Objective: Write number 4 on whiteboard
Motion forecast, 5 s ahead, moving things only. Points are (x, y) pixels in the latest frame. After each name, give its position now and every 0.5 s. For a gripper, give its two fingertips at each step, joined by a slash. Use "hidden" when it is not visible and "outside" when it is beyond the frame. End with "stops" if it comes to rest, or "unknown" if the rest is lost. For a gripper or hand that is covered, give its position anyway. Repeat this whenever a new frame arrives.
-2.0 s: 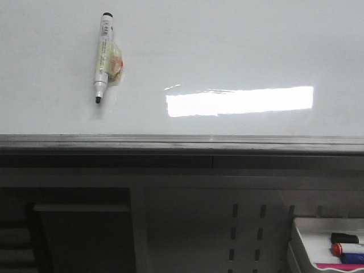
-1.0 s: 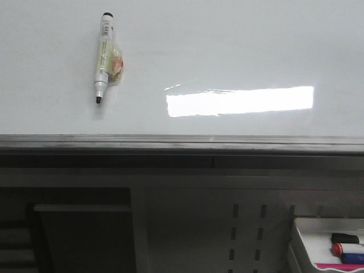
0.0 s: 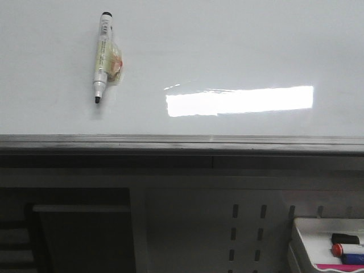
white marker with taped red magnet: (105, 58) (105, 58) (105, 58) (105, 58) (107, 58) (111, 55) (124, 45) (134, 39) (134, 39) (159, 36) (222, 26)
left gripper: outside outside outside (115, 84)/(88, 87) (102, 99)/(88, 92) (71, 107)/(63, 84) (74, 103)/(71, 67) (81, 99)/(80, 56) (82, 99)/(81, 53) (84, 99)/(84, 50) outside
right gripper: outside outside outside outside outside outside outside (134, 45)/(130, 19) (139, 52)/(136, 25) (162, 46)/(161, 22) (219, 31)/(219, 16)

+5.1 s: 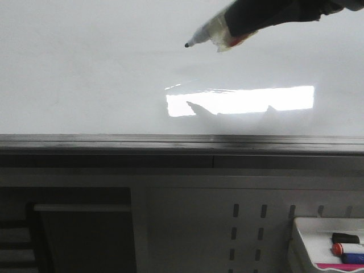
white marker with taped red magnet: (234, 24) (229, 10) (225, 30) (212, 57) (234, 63) (253, 28) (266, 7) (255, 44) (243, 80) (228, 104) (198, 79)
right gripper: (230, 28)/(231, 15) (225, 13)/(226, 3) (221, 32)/(222, 21) (208, 59)/(209, 48) (231, 64)/(231, 52) outside outside outside outside (226, 106)/(226, 93) (201, 83)/(200, 64)

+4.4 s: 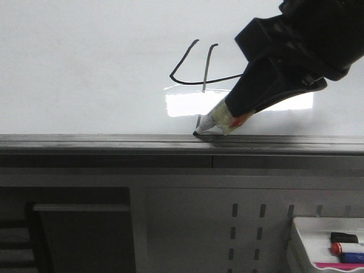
white marker with taped red magnet: (234, 109) (204, 84) (175, 58) (145, 33) (147, 31) (148, 27) (141, 12) (119, 26) (111, 44) (116, 49) (118, 51)
left gripper: outside outside outside (111, 98)/(98, 37) (114, 97)/(98, 38) (118, 93)/(99, 37) (128, 61)/(109, 29) (120, 65)/(102, 56) (117, 80)/(99, 78) (123, 83)/(106, 81) (126, 84)/(108, 82)
right gripper: (230, 110)/(231, 98) (206, 87)/(205, 70) (182, 64)/(179, 41) (158, 41)/(152, 13) (160, 39)/(154, 11) (161, 38)/(155, 10) outside outside outside outside outside

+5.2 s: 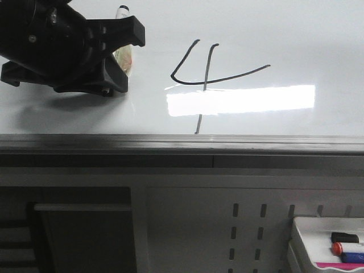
white marker with taped red magnet: (118, 51) (112, 56) stops

